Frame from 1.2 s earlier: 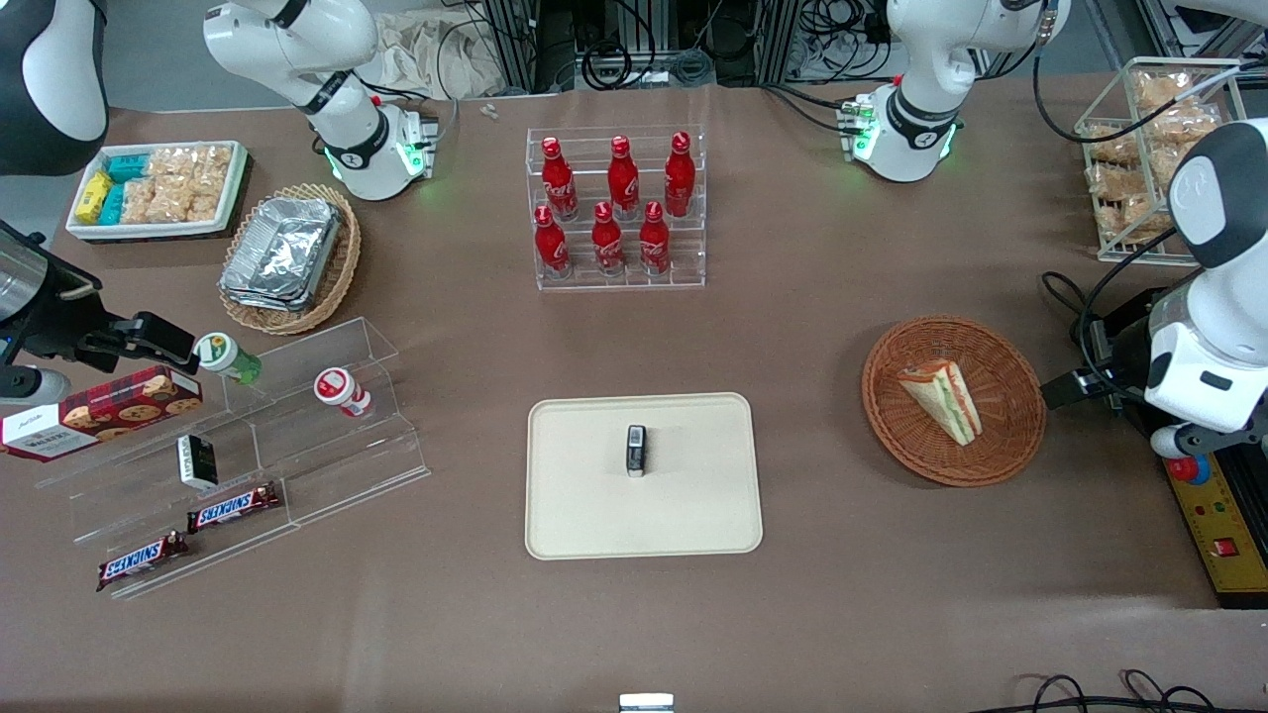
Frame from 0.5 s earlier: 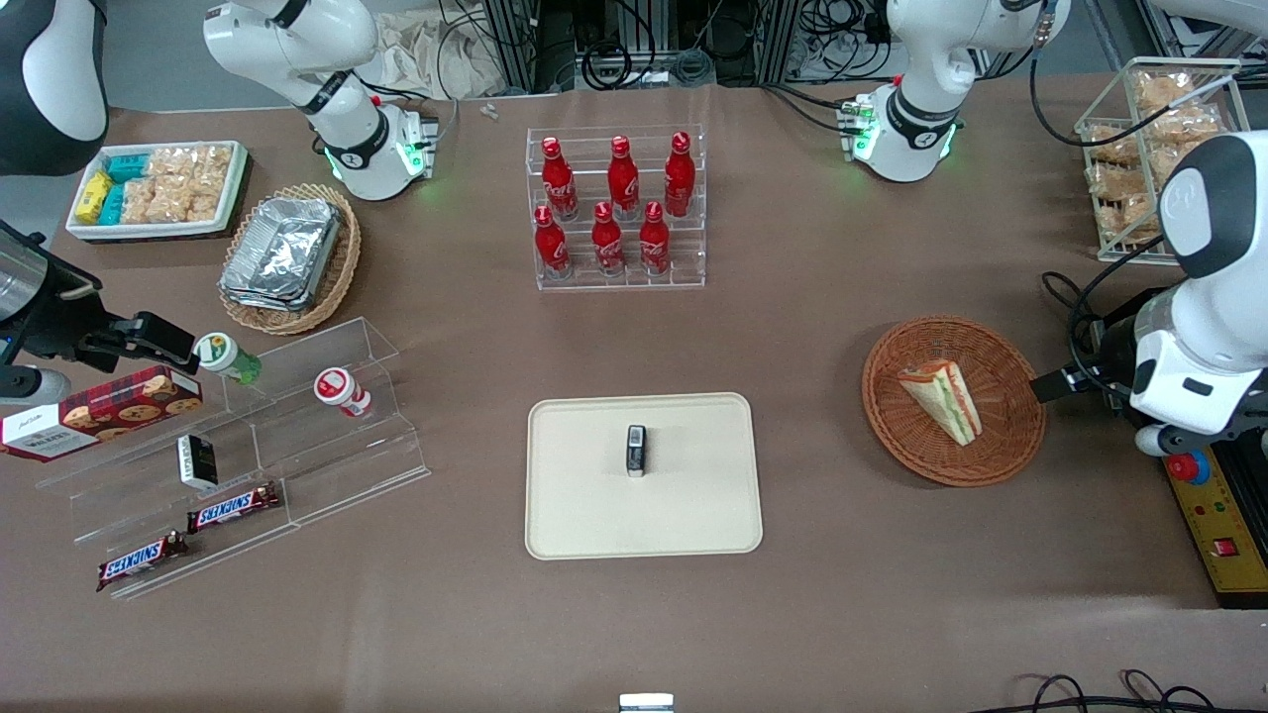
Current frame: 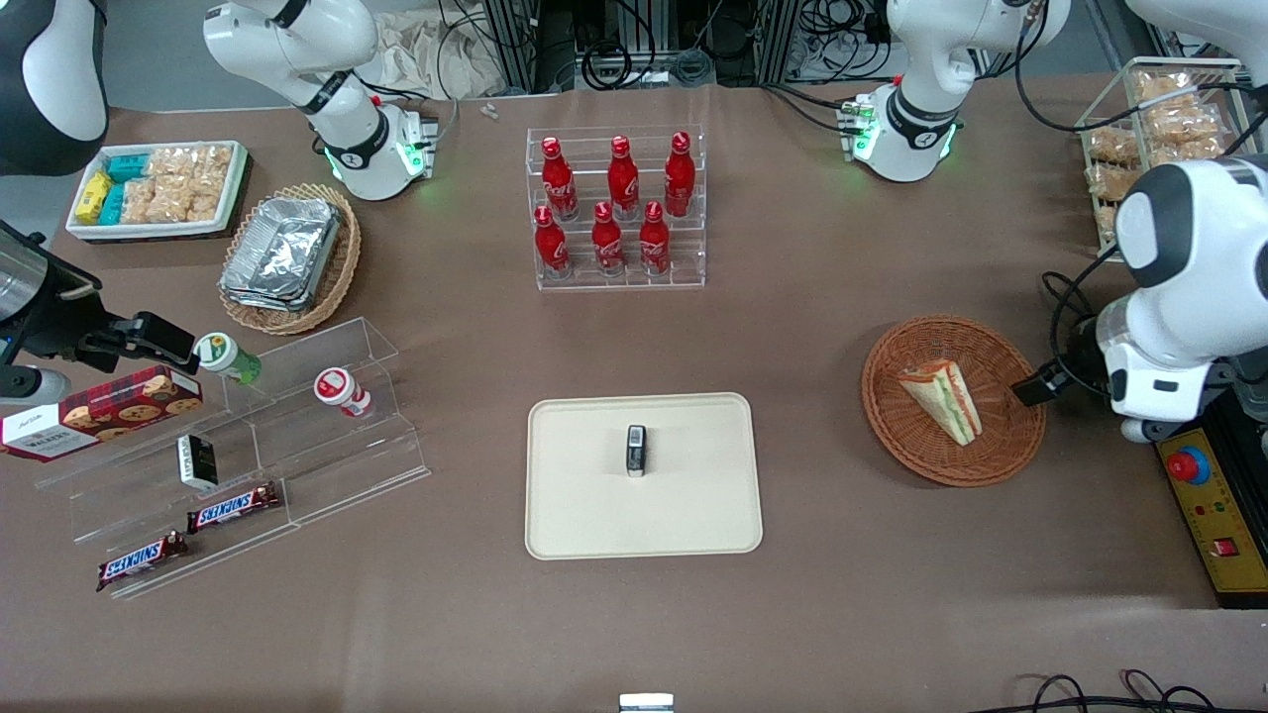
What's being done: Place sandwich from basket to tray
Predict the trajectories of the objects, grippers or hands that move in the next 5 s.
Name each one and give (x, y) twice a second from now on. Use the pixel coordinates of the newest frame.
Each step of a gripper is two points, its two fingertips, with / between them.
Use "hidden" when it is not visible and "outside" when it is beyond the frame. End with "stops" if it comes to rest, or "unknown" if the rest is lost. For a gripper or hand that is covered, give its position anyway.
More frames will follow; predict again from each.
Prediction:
wrapped triangular sandwich: (945, 400) (945, 400) (945, 400) (945, 400) (945, 400) (945, 400) (946, 400) (958, 405) (996, 393) (945, 386) (789, 428)
gripper: (1022, 393)/(1070, 355) (984, 381)/(1028, 347) (971, 386)/(1013, 353) (956, 386)/(996, 355) (946, 391)/(987, 360) (927, 395)/(966, 366) (928, 392)/(958, 370) (941, 390)/(951, 383) (976, 378)/(985, 374) (971, 351)/(983, 350) (779, 406)/(789, 407)

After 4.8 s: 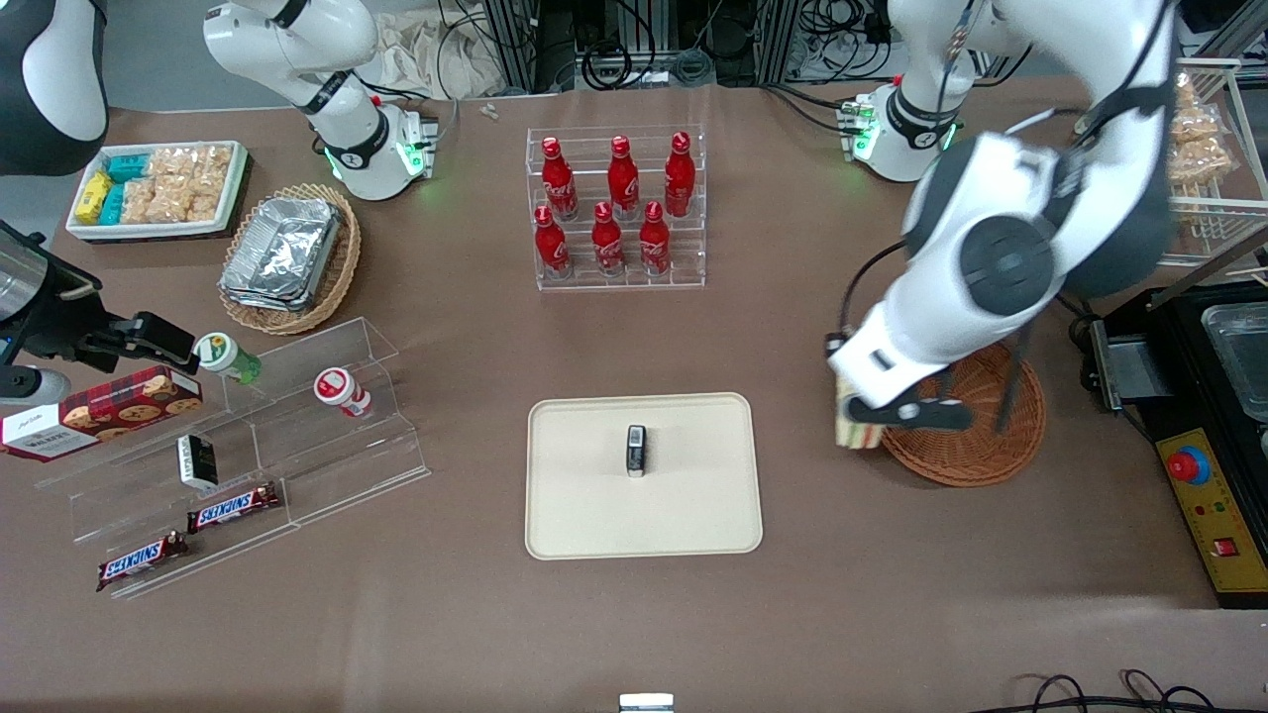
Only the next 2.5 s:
wrapped triangular sandwich: (860, 394) (747, 447) (723, 458) stops
gripper: (859, 367)/(871, 368) (721, 432)/(730, 432) (720, 442)/(730, 441) (712, 448)/(738, 448) (711, 460)/(767, 458) (845, 438)/(911, 424)

